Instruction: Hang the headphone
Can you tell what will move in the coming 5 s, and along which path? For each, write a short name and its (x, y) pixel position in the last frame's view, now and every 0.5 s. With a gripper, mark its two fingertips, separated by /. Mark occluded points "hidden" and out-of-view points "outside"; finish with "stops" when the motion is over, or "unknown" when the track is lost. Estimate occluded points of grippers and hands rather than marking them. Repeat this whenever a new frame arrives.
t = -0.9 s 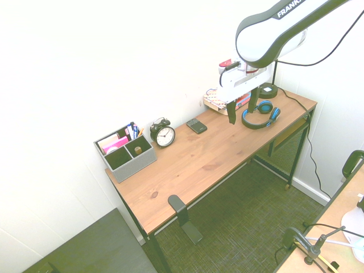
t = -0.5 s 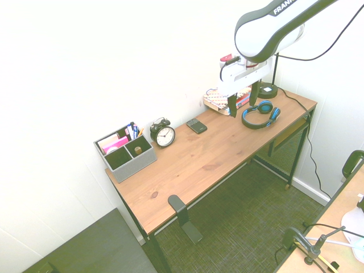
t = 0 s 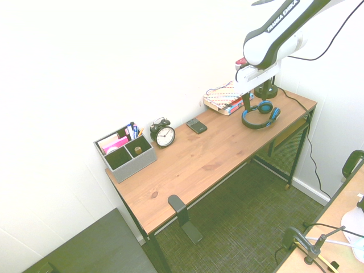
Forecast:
black and blue headphones: (261, 115) (261, 115) (261, 115) (261, 115) (261, 115) (262, 108) (258, 112) (244, 139) (227, 181) (210, 216) (204, 231)
robot gripper: (249, 110)/(264, 100) (246, 123)/(261, 113) (244, 127)/(257, 118) (242, 126)/(252, 119) (242, 126)/(249, 121) (244, 117)/(248, 114) (239, 121)/(242, 118) (221, 151)/(225, 149) (205, 194)/(209, 191) (189, 227)/(193, 224) (184, 241)/(188, 238)

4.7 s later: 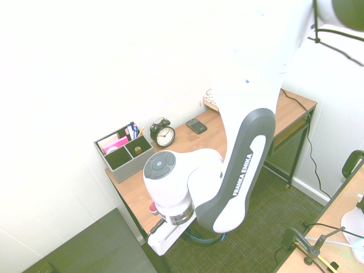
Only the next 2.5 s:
black and blue headphones: (205, 226) (204, 234) (204, 241) (198, 242) (192, 245) (193, 246)
robot gripper: (184, 237)/(188, 234) (185, 243)/(188, 240) (186, 249)/(189, 247) (180, 254)/(194, 243) (181, 241)/(201, 225) (186, 225)/(206, 209)

